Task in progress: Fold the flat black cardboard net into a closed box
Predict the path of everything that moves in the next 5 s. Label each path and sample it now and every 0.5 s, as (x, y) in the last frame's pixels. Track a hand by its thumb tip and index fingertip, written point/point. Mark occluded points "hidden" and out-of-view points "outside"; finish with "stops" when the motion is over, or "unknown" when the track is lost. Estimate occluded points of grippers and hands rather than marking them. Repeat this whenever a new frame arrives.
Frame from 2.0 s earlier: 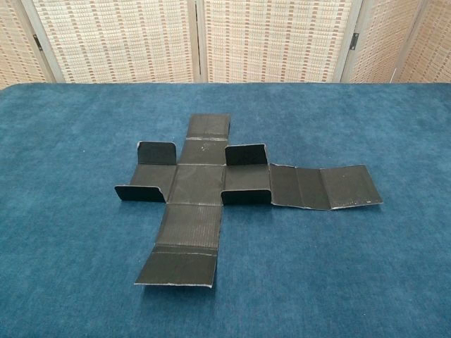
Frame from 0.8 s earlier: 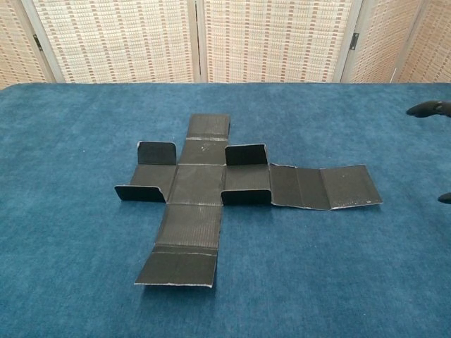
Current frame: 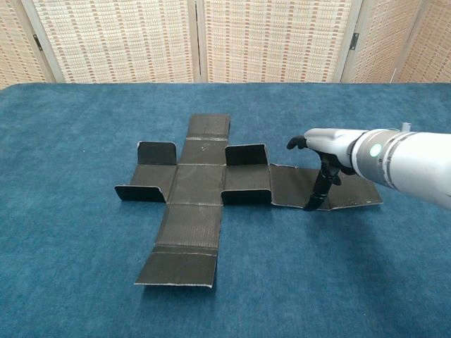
black cardboard box: (223, 193) (223, 193) (223, 193) (223, 193) (216, 193) (208, 188) (207, 182) (208, 179) (206, 180) (207, 181) (205, 184)
left robot hand: outside outside outside outside outside (20, 170)/(40, 116) (62, 185)/(83, 122) (106, 193)/(122, 124) (132, 191)/(146, 115) (153, 198)/(172, 125) (156, 208)/(179, 142)
right robot hand: (306, 209)/(288, 147) (292, 208)/(280, 151) (288, 211)/(275, 157) (285, 215)/(273, 163) (279, 204)/(264, 155) (275, 191)/(250, 134) (276, 184)/(246, 123) (271, 184)/(239, 122) (267, 180)/(227, 123) (259, 164)/(203, 120) (249, 163)/(180, 130)

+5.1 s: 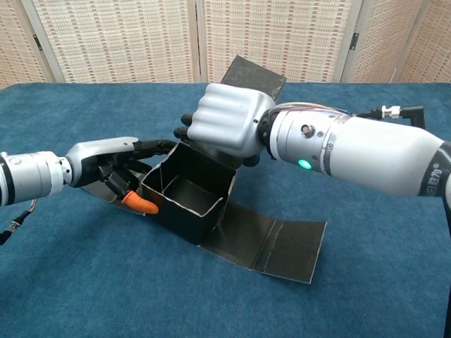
black cardboard box: (204, 184) (200, 188) (201, 192) (198, 193) (178, 170) (142, 107) (106, 52) (105, 50) (119, 83) (141, 117) (150, 142)
left robot hand: (156, 211)/(179, 146) (159, 221)/(182, 170) (166, 220)/(185, 173) (166, 218)/(184, 173) (144, 186)/(162, 153) (108, 117)/(132, 111) (73, 54)/(112, 60) (70, 51)/(110, 60) (82, 97)/(115, 89) (108, 138)/(133, 110) (125, 163)/(148, 128)
right robot hand: (247, 163)/(176, 133) (237, 163)/(163, 138) (235, 170)/(165, 142) (238, 174)/(164, 127) (247, 161)/(183, 89) (288, 101)/(240, 1) (315, 47)/(283, 0) (214, 16)/(185, 0) (193, 39)/(154, 0) (191, 84)/(140, 0) (194, 128)/(131, 19)

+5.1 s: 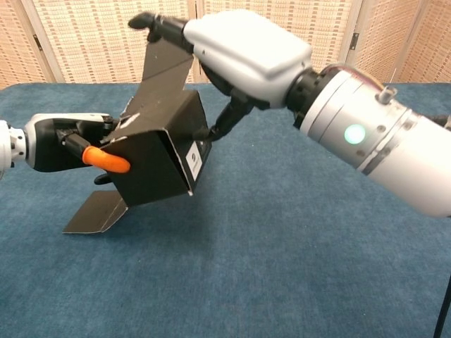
black cardboard box: (151, 146) (159, 180) (156, 194) (156, 190) (158, 195) (159, 199) (160, 201) (163, 200) (167, 199) stops
left robot hand: (128, 168)/(150, 131) (137, 217)/(156, 161) (145, 230)/(161, 173) (144, 228)/(161, 170) (140, 234)/(159, 173) (140, 238)/(160, 175) (140, 239)/(162, 175) (142, 240)/(165, 177) (146, 238)/(168, 178) stops
right robot hand: (195, 137)/(130, 24) (203, 187)/(133, 108) (205, 209)/(133, 142) (197, 206)/(129, 149) (201, 211)/(135, 157) (201, 217)/(139, 171) (201, 222)/(142, 186) (203, 225)/(145, 190) (208, 228)/(150, 189) (218, 231)/(161, 197) (222, 237)/(177, 213)

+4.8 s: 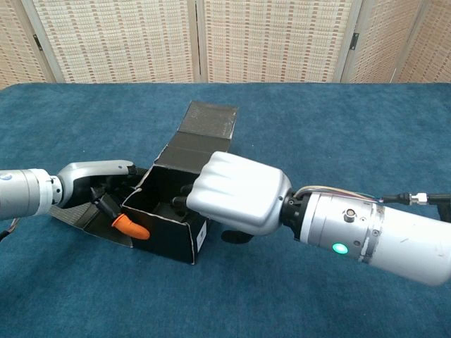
black cardboard box: (167, 199) (168, 199) (165, 199) (168, 196) (175, 186) (180, 187) (182, 184) (181, 187) (181, 187) (175, 189) (168, 163)
left robot hand: (148, 236)/(166, 177) (149, 238)/(167, 179) (147, 240)/(164, 180) (149, 238)/(167, 176) (154, 230)/(168, 168) (159, 224)/(176, 156) (147, 207)/(166, 135) (124, 182)/(140, 108) (111, 170)/(127, 96) (101, 173)/(120, 98) (83, 154)/(95, 80)
right robot hand: (223, 237)/(174, 210) (221, 239)/(183, 218) (213, 230)/(178, 213) (214, 224)/(180, 209) (222, 210)/(188, 196) (251, 195)/(168, 158) (263, 201)/(202, 127) (259, 240)/(248, 159) (214, 229)/(223, 161) (189, 232)/(209, 166) (172, 196)/(199, 146)

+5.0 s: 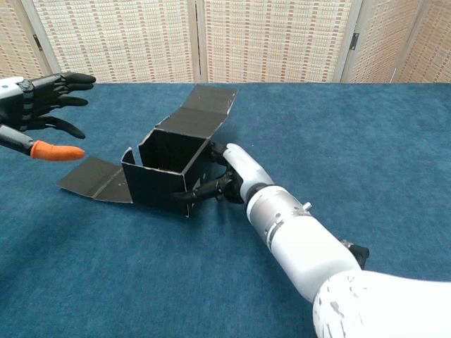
black cardboard box: (168, 163) (154, 105) (173, 97) (183, 127) (186, 146) (196, 159) (205, 180) (209, 186) (210, 188) (210, 190) (205, 193)
left robot hand: (83, 154)/(95, 80) (74, 239)/(103, 196) (102, 204)/(129, 176) (110, 150)/(134, 94) (132, 153)/(163, 87) (153, 174)/(189, 119) (168, 208)/(203, 168) (175, 217)/(201, 184) (177, 221)/(191, 195) (178, 230)/(188, 212) (172, 238)/(178, 215)
right robot hand: (172, 196)/(199, 146) (168, 124)/(194, 96) (200, 112)/(216, 89) (216, 149)/(227, 113) (214, 176)/(223, 128) (220, 194)/(223, 139) (227, 215)/(225, 158) (230, 227)/(227, 167) (230, 231)/(229, 171) (230, 234)/(229, 173) (225, 236)/(226, 175)

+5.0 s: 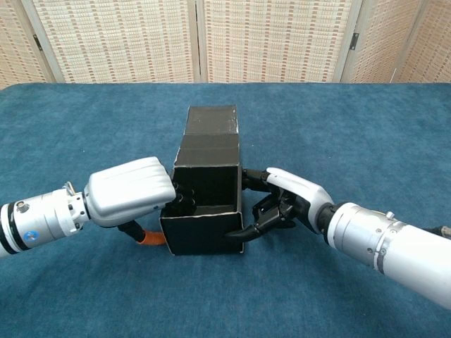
black cardboard box: (205, 193) (202, 193) (199, 175) (196, 164) (199, 166) (200, 166) (200, 166) (202, 165) (201, 158) (188, 132) (195, 127)
left robot hand: (172, 238)/(178, 215) (168, 239)/(173, 215) (162, 213)/(196, 160) (149, 186)/(187, 112) (142, 187)/(168, 106) (143, 191)/(161, 131) (168, 195)/(183, 141) (178, 199)/(190, 149) (181, 189)/(187, 144) (159, 168)/(170, 119) (166, 174)/(177, 117)
right robot hand: (225, 236)/(226, 175) (223, 234)/(224, 176) (216, 211)/(219, 159) (211, 201)/(215, 147) (231, 215)/(232, 148) (277, 191)/(271, 122) (315, 128)/(305, 54) (324, 120)/(315, 46) (329, 141)/(323, 82) (278, 128)/(287, 93) (223, 74)/(220, 39)

